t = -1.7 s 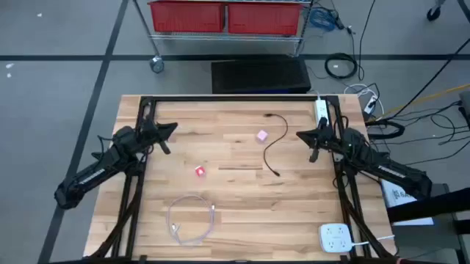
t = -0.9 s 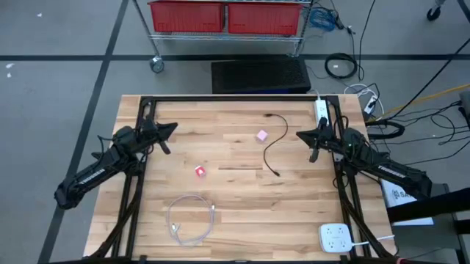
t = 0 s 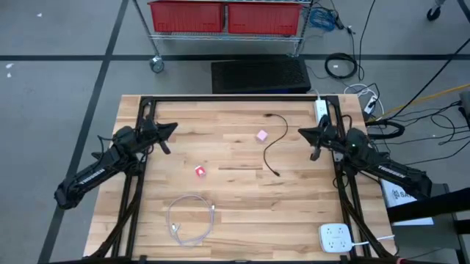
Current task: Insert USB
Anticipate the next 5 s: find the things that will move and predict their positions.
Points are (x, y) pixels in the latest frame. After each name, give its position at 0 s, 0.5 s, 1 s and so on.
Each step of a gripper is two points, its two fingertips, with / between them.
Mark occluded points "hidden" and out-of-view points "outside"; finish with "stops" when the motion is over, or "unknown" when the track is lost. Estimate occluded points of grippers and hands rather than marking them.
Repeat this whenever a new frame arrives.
pink USB charger: (262, 136) (262, 136) (261, 137) (259, 139) (257, 140) (255, 141) (255, 141) (254, 142) hidden hidden (328, 107)
robot's right gripper: (298, 129)/(298, 129) (312, 119)/(312, 119) (282, 125)/(282, 122) (270, 127)/(270, 127) (264, 140)/(264, 140) (257, 143)/(259, 138) (252, 149)/(259, 140) (253, 143)/(258, 138) (273, 131)/(275, 124) (317, 108)/(319, 101) (330, 112)/(330, 105)

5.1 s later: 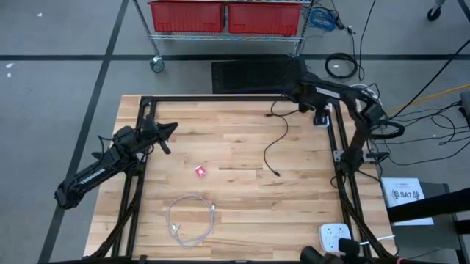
robot's right gripper: (330, 112)/(330, 105) (328, 112)/(327, 106) (328, 118)/(327, 112) (327, 120)/(325, 113) (328, 123)/(326, 110) (324, 118)/(324, 106) (320, 112)/(322, 106) (328, 111)/(328, 111) (327, 117)/(327, 117) (323, 119)/(323, 119) (320, 120)/(320, 120)

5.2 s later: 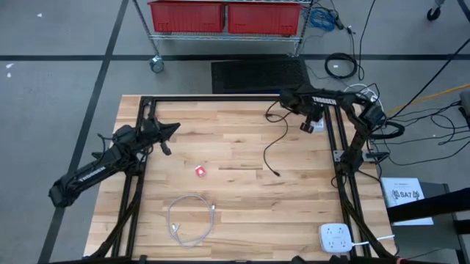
black USB cable: (275, 142) (275, 142) (263, 140) (259, 138) (258, 137) (258, 137) (258, 136) (257, 137) (256, 138) (253, 141) (252, 143)
narrow white power strip: (318, 117) (303, 123) (278, 125) (275, 121) stops
robot's left gripper: (182, 125)/(182, 125) (183, 125)/(183, 126) (183, 127)/(183, 127) (183, 127)/(183, 127) (186, 129)/(186, 129) (187, 130)/(187, 130) (187, 127)/(187, 127) (189, 129)/(190, 131) (192, 133)/(193, 136) (203, 124)/(205, 129) (226, 122)/(228, 128)
robot's right gripper: (318, 121)/(318, 121) (300, 128)/(300, 128) (277, 124)/(277, 124) (270, 115)/(270, 115) (249, 121)/(250, 118) (253, 118)/(255, 113) (252, 113)/(252, 112) (253, 114)/(256, 109) (251, 112)/(251, 112) (241, 118)/(241, 118) (238, 121)/(238, 121)

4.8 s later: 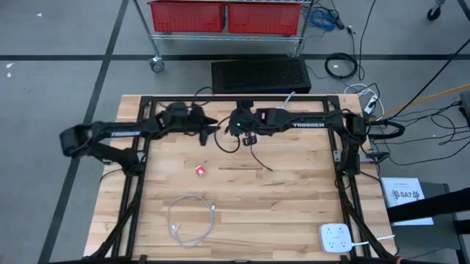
black USB cable: (252, 142) (252, 143) (251, 144) (252, 141) (252, 135) (246, 124) (242, 117) (248, 131) (251, 138) (264, 144) (258, 144)
narrow white power strip: (275, 120) (275, 120) (275, 120) (275, 120) (275, 120) (275, 121) (272, 124) (260, 135) (260, 134) (259, 134) (256, 137)
robot's left gripper: (219, 123)/(221, 128) (232, 123)/(234, 129) (236, 131)/(236, 132) (238, 129)/(238, 129) (240, 128)/(240, 128) (236, 121)/(236, 121) (230, 106)/(230, 106) (236, 123)/(236, 124) (241, 130)/(241, 131) (252, 133)/(252, 134) (253, 136)/(253, 136)
robot's right gripper: (239, 119)/(239, 119) (238, 123)/(238, 123) (239, 125)/(239, 125) (243, 120)/(243, 116) (255, 130)/(255, 125) (283, 107)/(283, 106) (276, 115)/(276, 115) (262, 130)/(262, 130) (280, 120)/(280, 120) (274, 115)/(274, 115) (261, 122)/(261, 122)

